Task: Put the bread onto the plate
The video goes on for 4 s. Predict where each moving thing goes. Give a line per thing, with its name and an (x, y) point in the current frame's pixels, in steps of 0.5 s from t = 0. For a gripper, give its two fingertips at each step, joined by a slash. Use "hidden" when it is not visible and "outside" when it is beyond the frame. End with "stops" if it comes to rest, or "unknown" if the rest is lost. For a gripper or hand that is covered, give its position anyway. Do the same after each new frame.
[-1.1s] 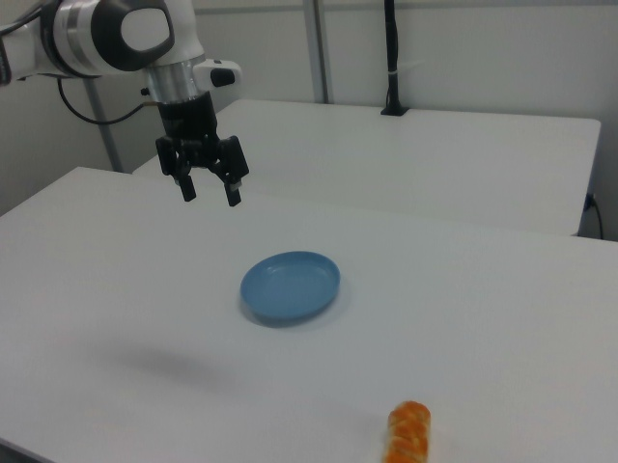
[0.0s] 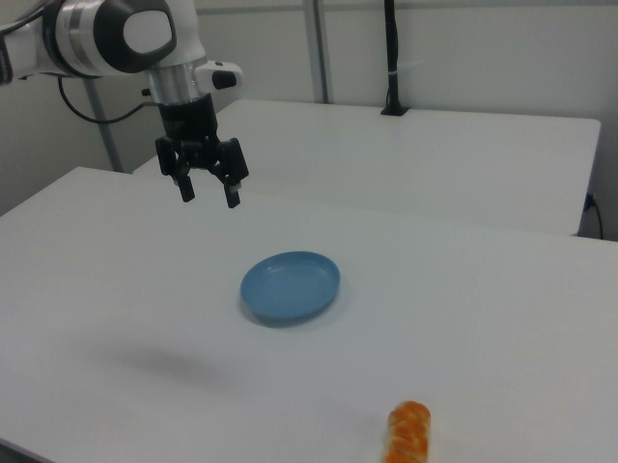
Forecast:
orange bread roll: (408, 437) (408, 437) (408, 437) (408, 437) (391, 424) (322, 372) (282, 320) (276, 283) (283, 276)
gripper: (235, 206)/(193, 201) (329, 268)/(279, 262) (400, 383)/(341, 377) (435, 440)/(376, 436) (420, 450)/(395, 448) (340, 377)/(321, 375) (278, 340)/(261, 338) (281, 273)/(267, 269) (295, 282)/(270, 274)

